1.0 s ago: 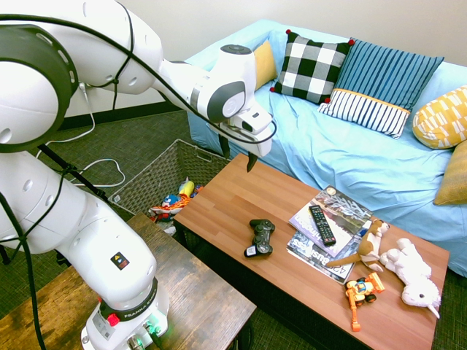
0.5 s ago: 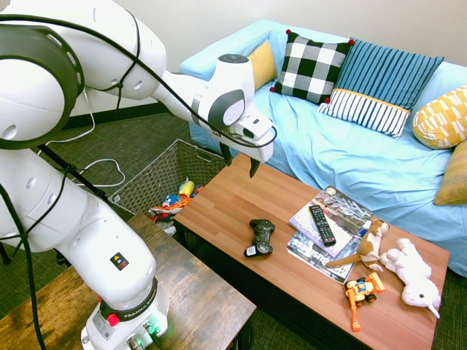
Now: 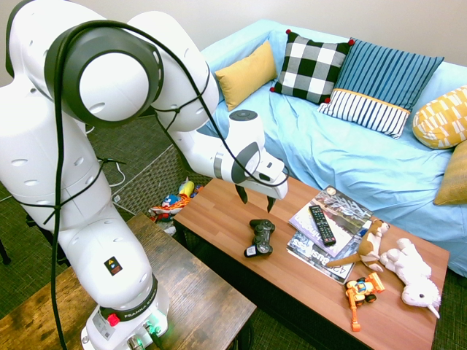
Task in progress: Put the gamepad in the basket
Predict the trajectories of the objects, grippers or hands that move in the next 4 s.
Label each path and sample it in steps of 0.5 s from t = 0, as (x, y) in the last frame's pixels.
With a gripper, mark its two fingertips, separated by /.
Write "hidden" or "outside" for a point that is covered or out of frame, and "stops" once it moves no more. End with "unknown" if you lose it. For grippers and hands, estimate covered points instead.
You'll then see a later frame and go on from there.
black gamepad: (260, 238) (260, 238) (260, 238) (260, 238) (258, 235) (257, 214) (231, 159) (183, 140) (174, 155)
gripper: (267, 206)/(246, 198) (270, 217)/(249, 211) (272, 232)/(252, 224) (273, 236)/(254, 228) (269, 234)/(254, 227) (273, 218)/(259, 211) (242, 155)/(229, 151) (192, 137)/(181, 135) (184, 156)/(174, 155)

